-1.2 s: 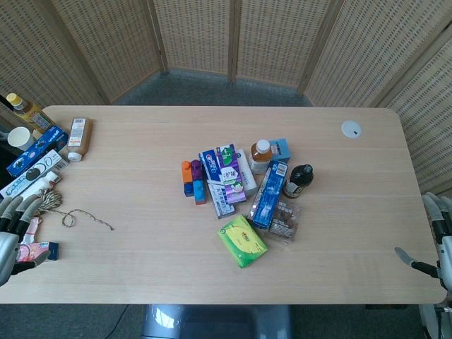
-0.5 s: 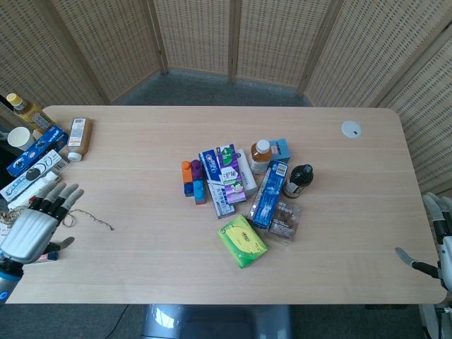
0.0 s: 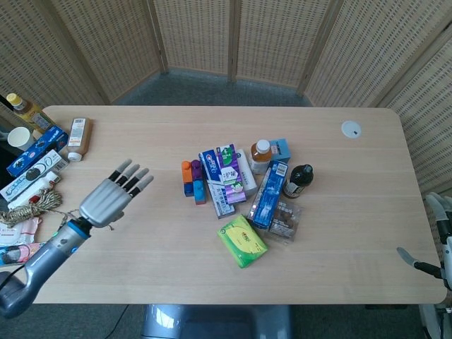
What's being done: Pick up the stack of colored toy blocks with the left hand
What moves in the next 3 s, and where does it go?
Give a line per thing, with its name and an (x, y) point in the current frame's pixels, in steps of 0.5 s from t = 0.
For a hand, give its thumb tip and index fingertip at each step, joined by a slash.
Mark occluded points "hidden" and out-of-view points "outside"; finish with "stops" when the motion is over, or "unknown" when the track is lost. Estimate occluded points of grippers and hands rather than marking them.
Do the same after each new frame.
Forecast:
stack of colored toy blocks: (194, 182) (194, 182) (194, 182) (191, 182) (185, 182) (188, 177) (185, 162)
left robot hand: (123, 214)/(153, 177) (163, 202)/(193, 176) (180, 197)/(207, 175) (181, 194)/(204, 175) (180, 190)/(197, 177) (181, 185)/(198, 173) (176, 172)/(197, 156)
right robot hand: (398, 248)/(427, 196) (404, 246)/(437, 193) (407, 246)/(441, 193) (408, 246)/(443, 193) (406, 247)/(442, 194) (405, 249)/(440, 195) (401, 251)/(435, 197)

